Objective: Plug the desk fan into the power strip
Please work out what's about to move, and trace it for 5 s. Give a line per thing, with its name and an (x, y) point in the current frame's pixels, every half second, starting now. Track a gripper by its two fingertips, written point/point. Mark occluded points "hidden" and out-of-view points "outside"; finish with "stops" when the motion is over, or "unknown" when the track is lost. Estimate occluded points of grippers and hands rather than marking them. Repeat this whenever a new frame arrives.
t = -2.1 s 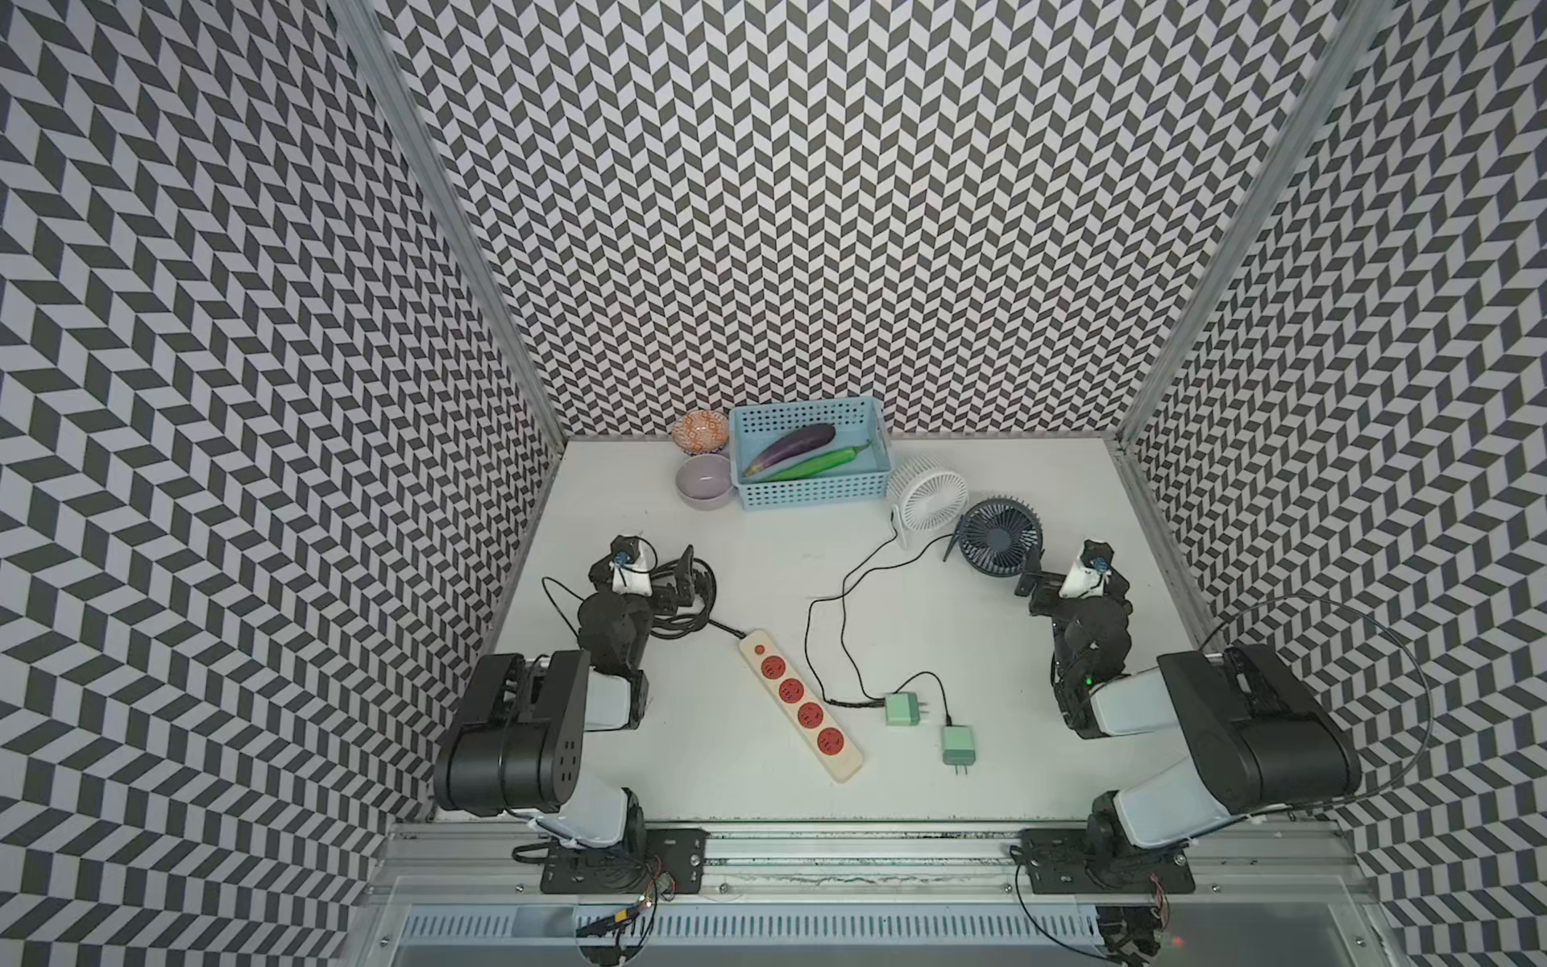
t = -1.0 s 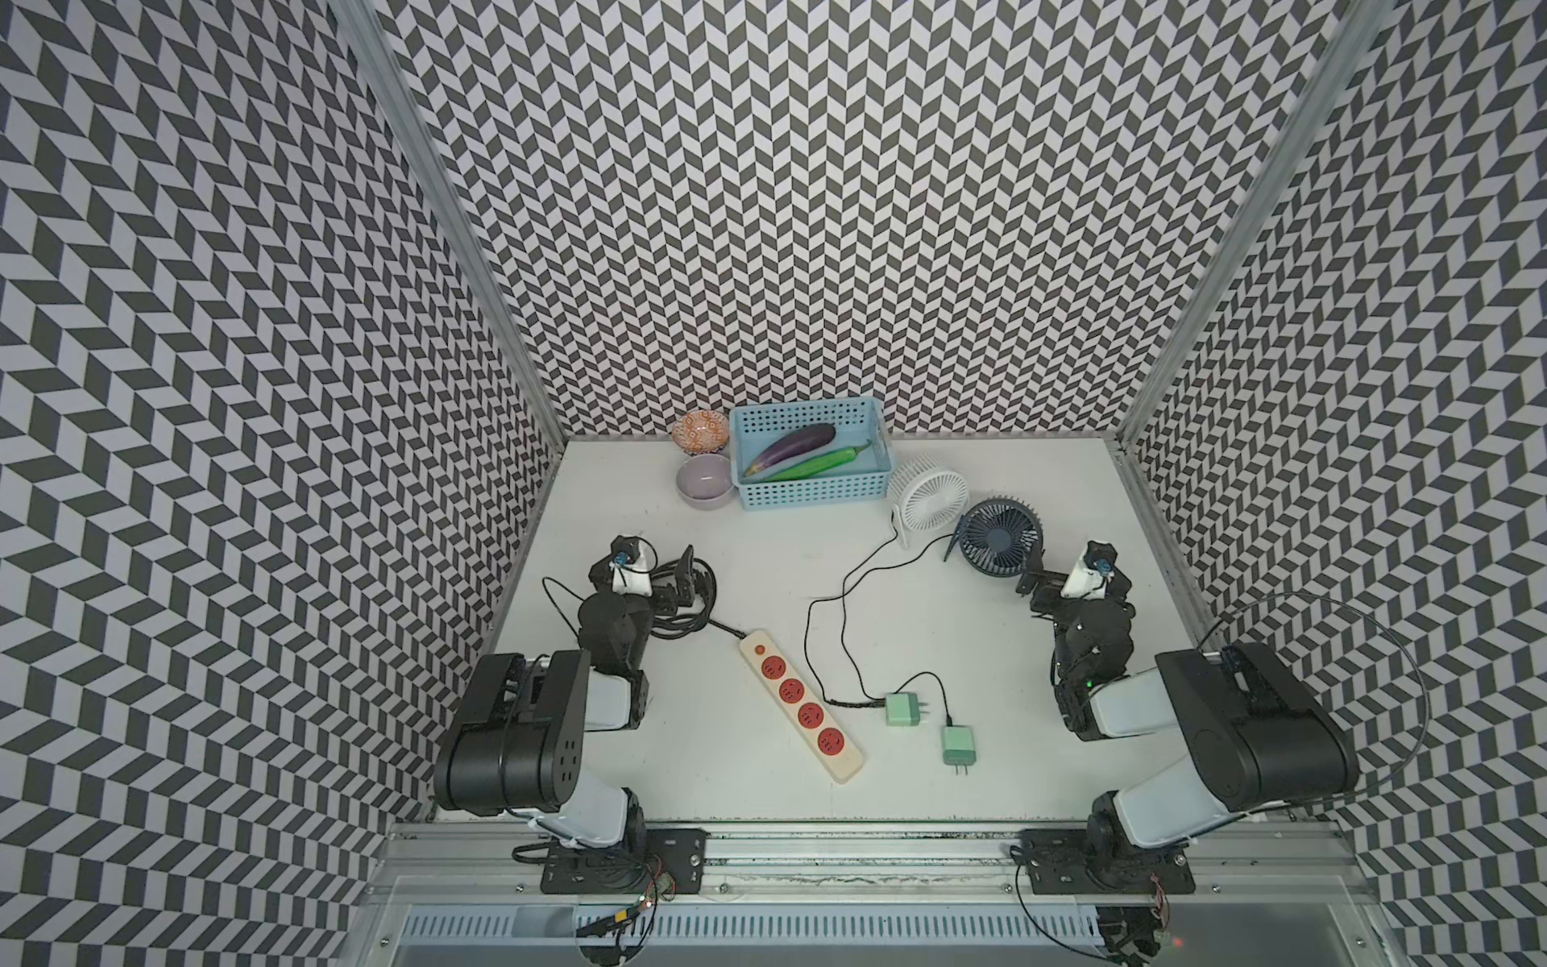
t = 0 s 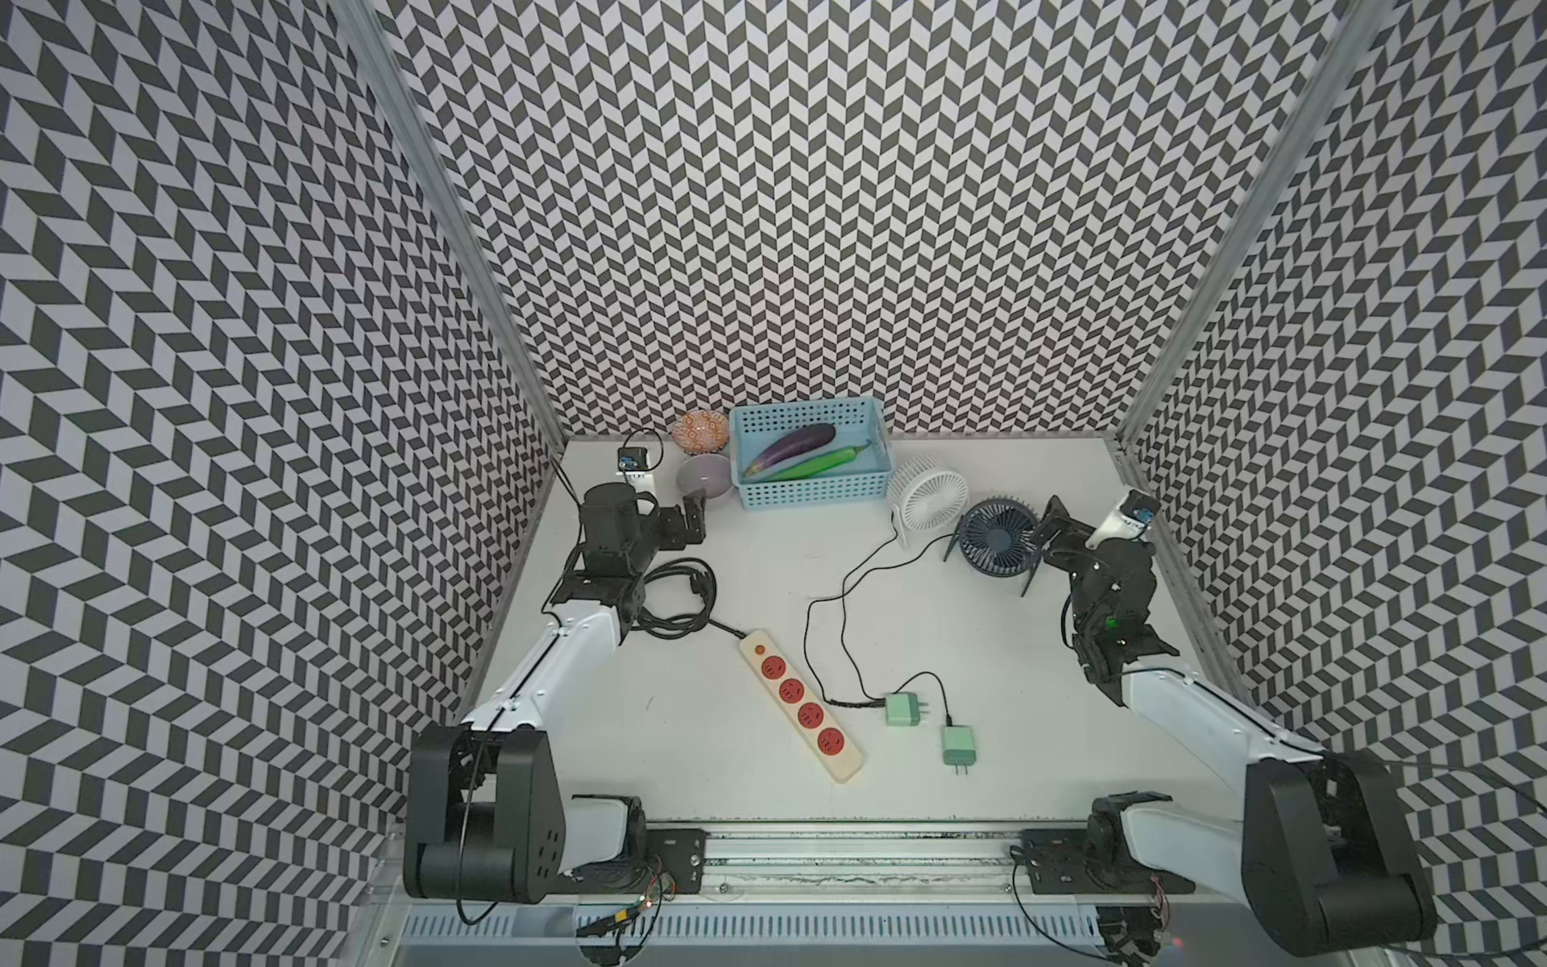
cream power strip with red sockets: (800, 706) (800, 706) (800, 706) (800, 706) (798, 701) (795, 687) (790, 674) (790, 672) (790, 672) (780, 674) (770, 676)
robot's left gripper: (636, 496)/(698, 495) (670, 549)/(725, 548) (706, 601)/(757, 595) (726, 643)/(773, 628) (731, 633)/(770, 620) (738, 606)/(758, 601) (746, 585)/(750, 584) (749, 580)/(767, 579) (747, 598)/(794, 604) (752, 614)/(792, 620) (757, 610)/(785, 615)
robot's right gripper: (1055, 499)/(1115, 524) (1046, 527)/(1103, 551) (1044, 546)/(1103, 567) (1050, 549)/(1111, 571) stops

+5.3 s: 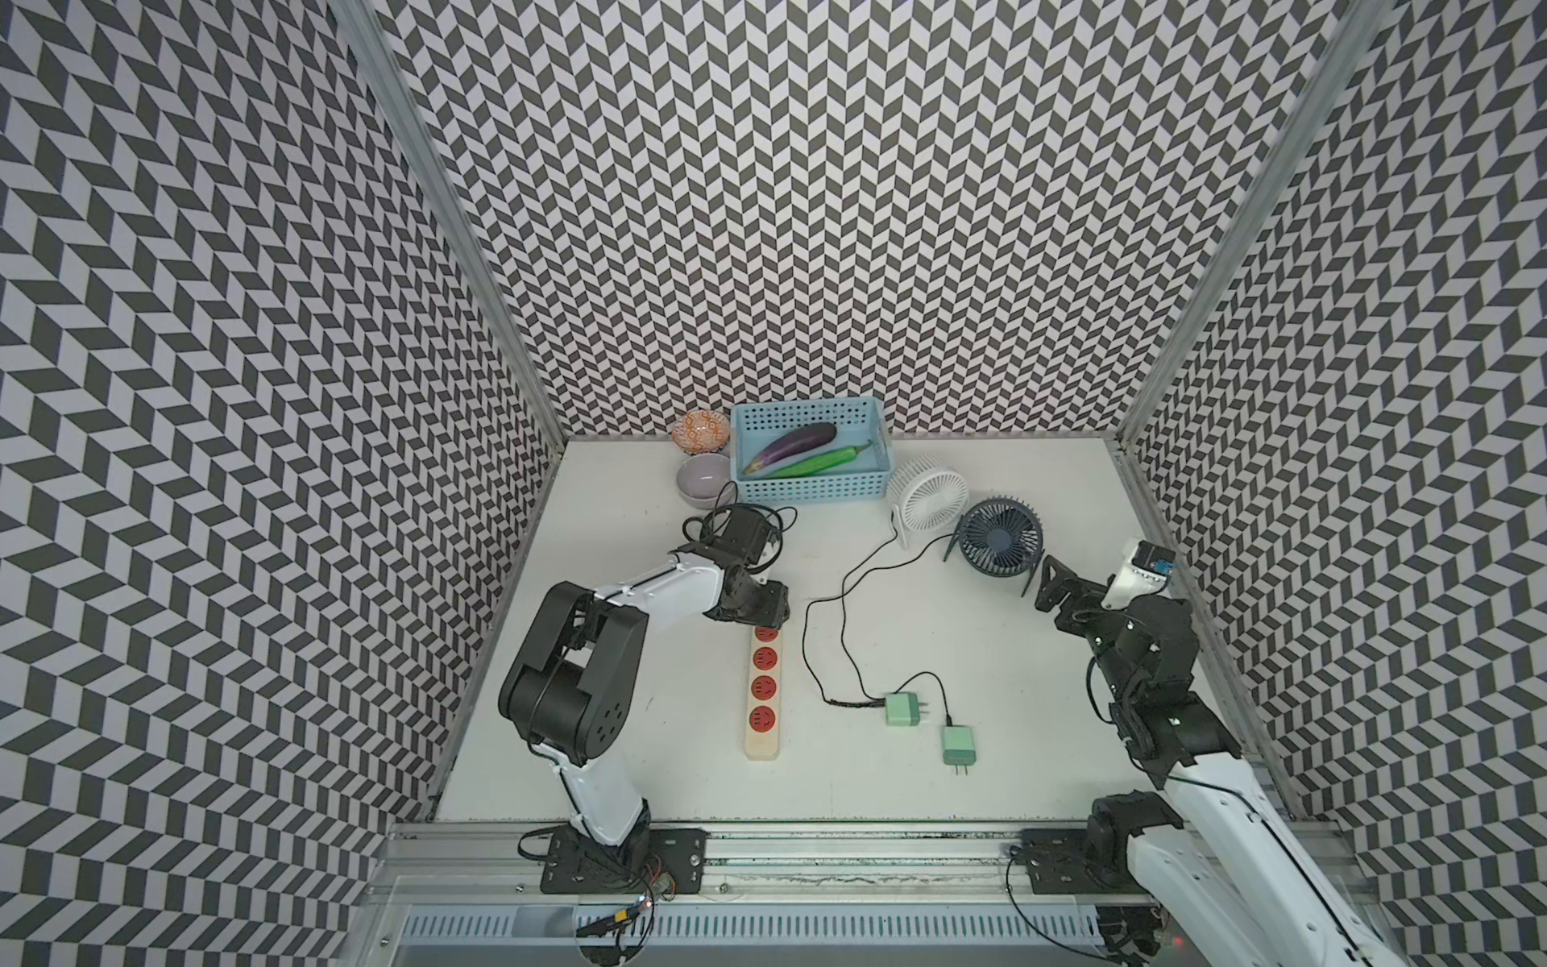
robot's left gripper: (749, 609)/(781, 614) (735, 597)/(777, 603) (725, 570)/(780, 584) (691, 569)/(747, 588) (664, 574)/(721, 590) stops
robot's right gripper: (1049, 558)/(1110, 577) (1022, 558)/(1084, 564) (977, 570)/(1036, 540) (924, 659)/(952, 591) (917, 733)/(919, 659) (919, 758)/(923, 688) (916, 757)/(922, 693) (915, 756)/(919, 698) (910, 743)/(912, 690) (915, 751)/(915, 709) (912, 739)/(914, 706)

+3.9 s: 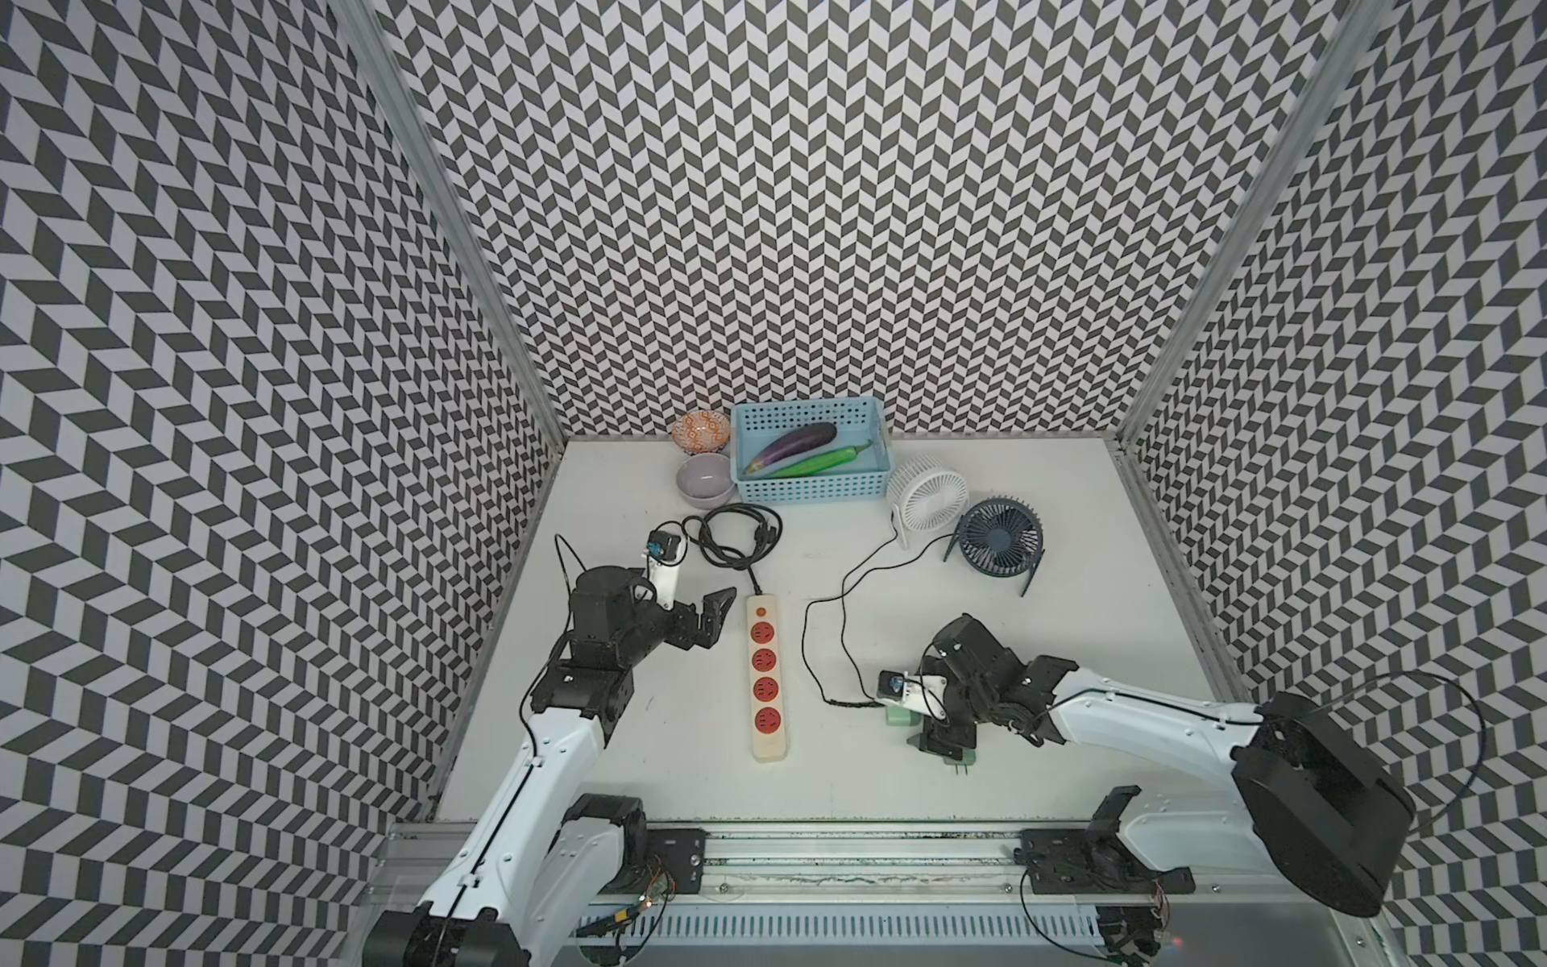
green plug adapter: (902, 708) (900, 711) (898, 713) (897, 716) (890, 699) (878, 677) (871, 654) (865, 637) stops
robot's left gripper: (671, 571)/(729, 592) (670, 571)/(728, 591) (670, 572)/(727, 593) (674, 574)/(731, 597) (691, 553)/(744, 589) (755, 537)/(783, 605) (811, 555)/(811, 633) (839, 566)/(828, 642) (852, 573)/(837, 644) (859, 596)/(846, 644) (862, 604)/(854, 636)
robot's right gripper: (910, 742)/(914, 686) (917, 758)/(915, 708) (912, 742)/(914, 704) (911, 735)/(912, 705) (900, 716)/(900, 686) (888, 697)/(889, 665) (878, 670)/(882, 638) (868, 652)/(875, 619) stops

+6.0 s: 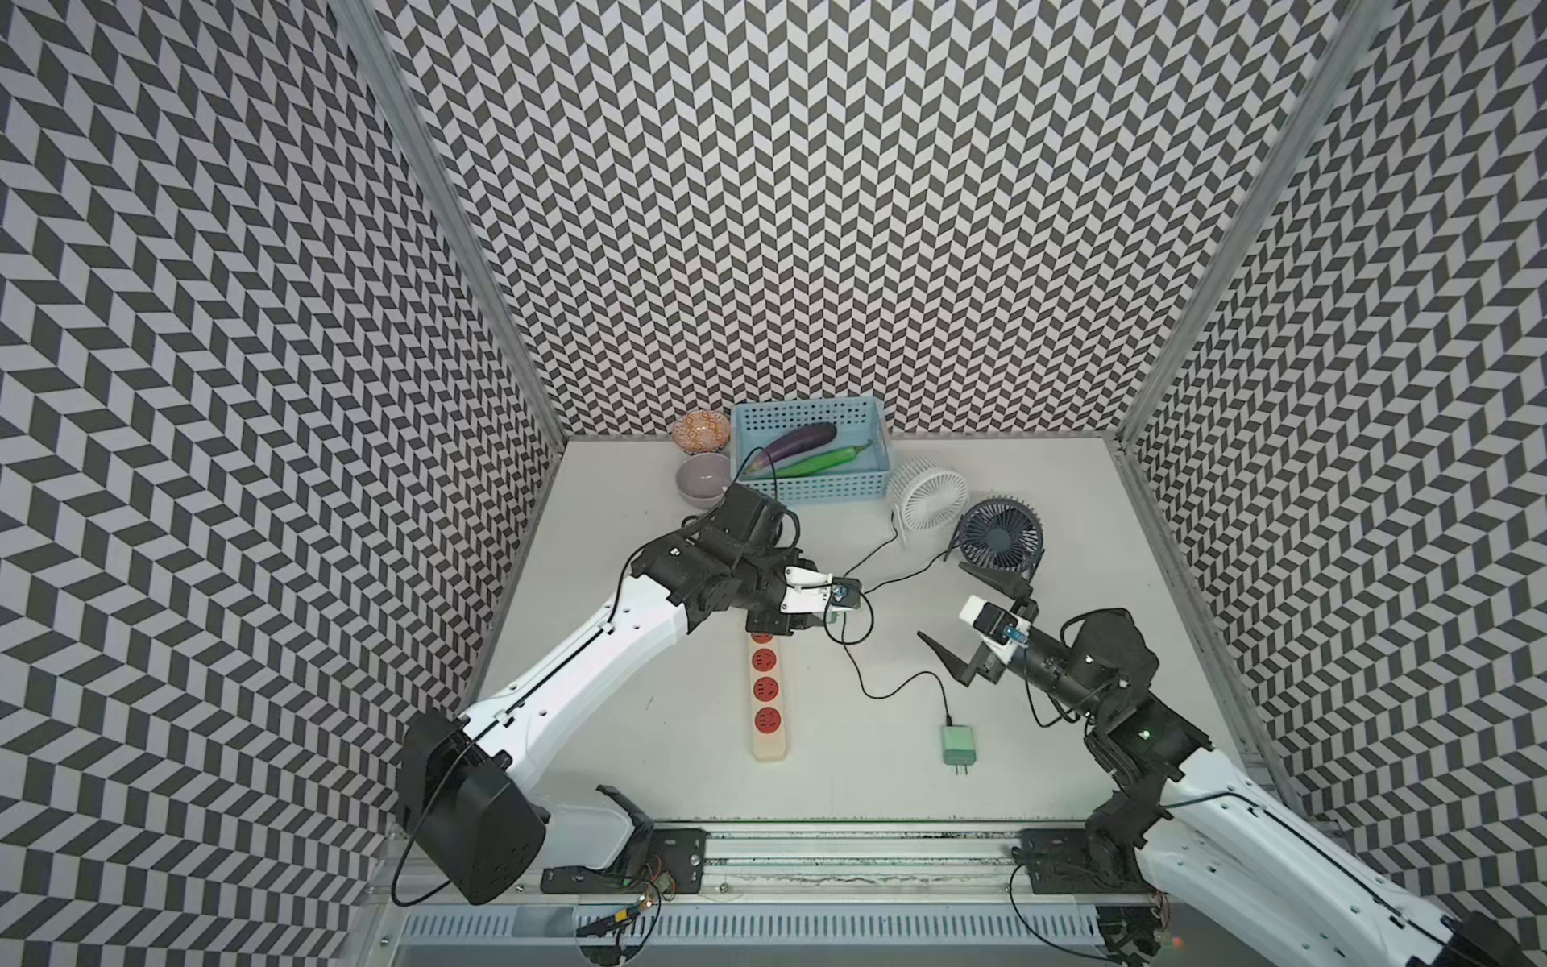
green plug adapter: (812, 612) (793, 611) (774, 610) (759, 610) (760, 613) stops
robot's left gripper: (822, 587)/(819, 616) (786, 597)/(783, 624) (765, 602)/(763, 626) (757, 597)/(754, 620) (753, 604)/(750, 627) stops
robot's right gripper: (919, 633)/(958, 568) (953, 599)/(1013, 555) (962, 596)/(1025, 555) stops

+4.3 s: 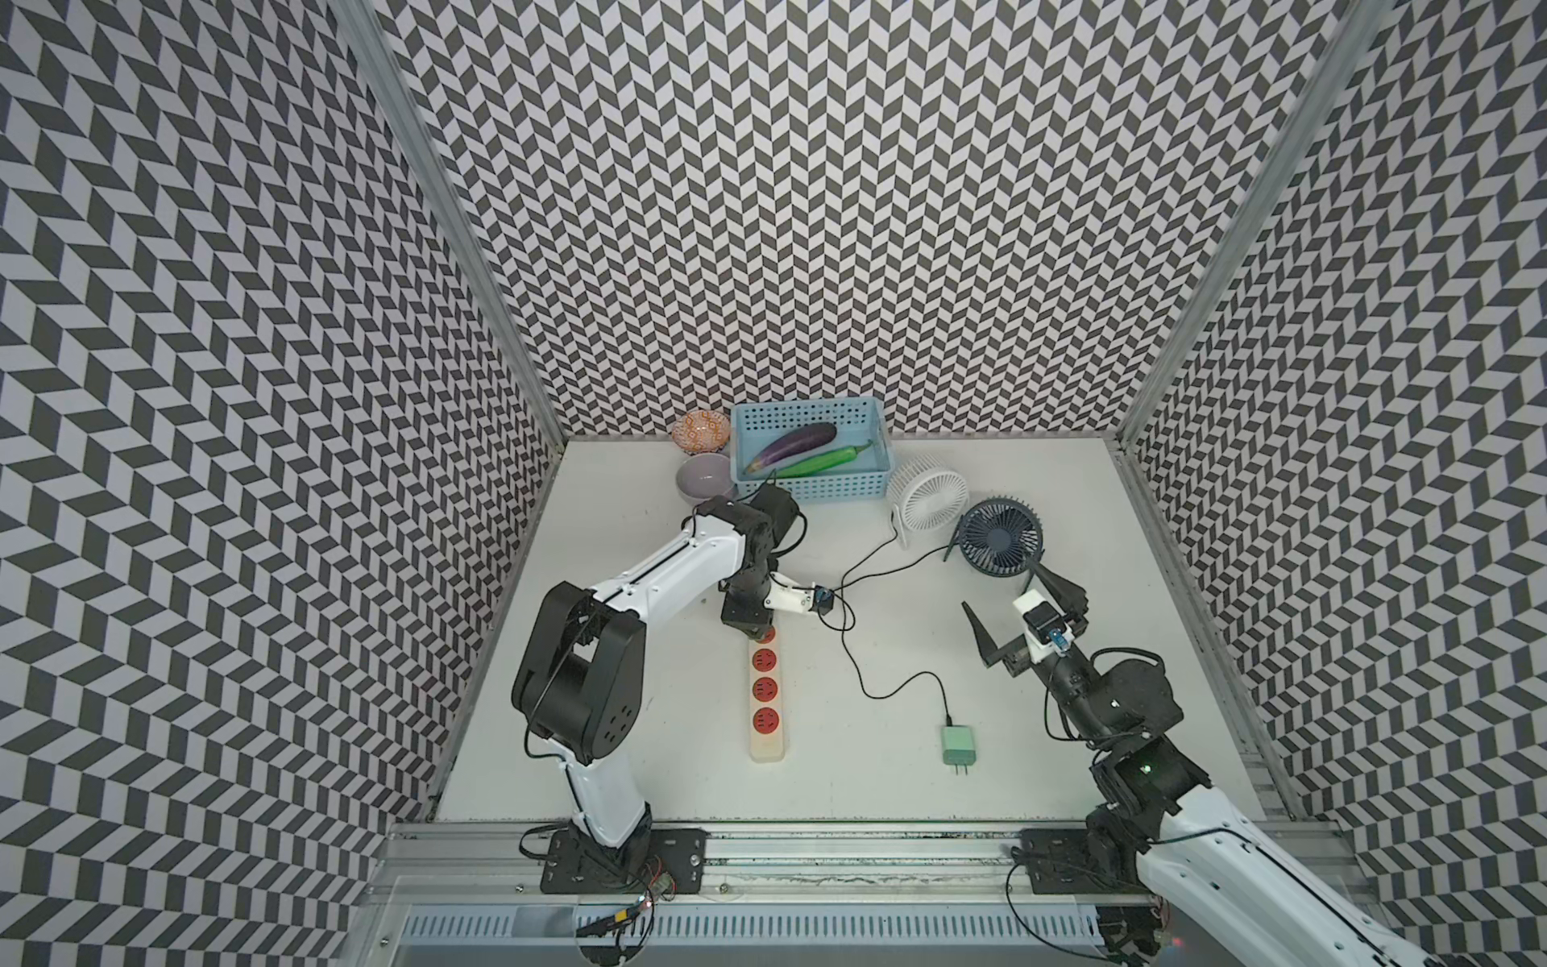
robot's left gripper: (761, 609)/(756, 631) (763, 608)/(759, 630) (766, 612)/(761, 635) (763, 611)/(759, 633) (764, 613)/(761, 636) (763, 619)/(761, 642) (760, 618)/(758, 640) (762, 621)/(760, 644) (763, 617)/(761, 639) (768, 601)/(765, 639) (773, 568)/(771, 628)

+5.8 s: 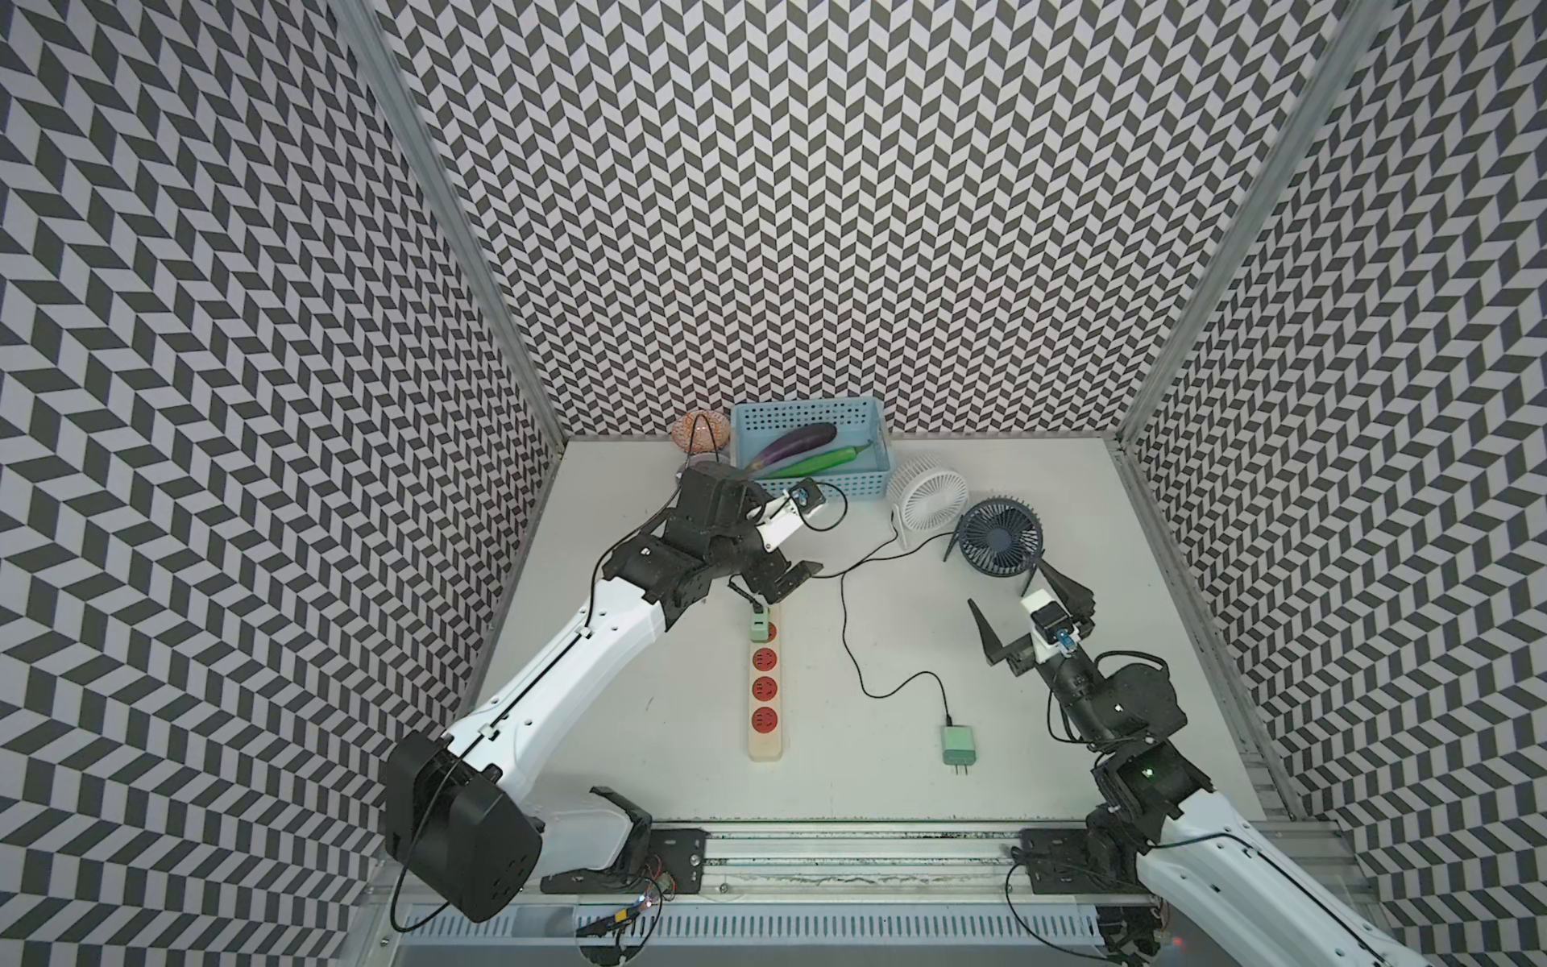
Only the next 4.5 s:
robot's left gripper: (775, 503)/(812, 561) (724, 518)/(778, 558) (671, 512)/(732, 539) (669, 517)/(729, 540) (671, 520)/(730, 543) stops
robot's right gripper: (971, 599)/(1036, 562) (979, 559)/(1047, 530) (952, 575)/(1008, 566) (937, 645)/(992, 644) (931, 706)/(985, 706) (929, 744)/(984, 743) (942, 750)/(982, 749) (946, 758)/(984, 757) (951, 763)/(980, 761) (945, 750)/(974, 745)

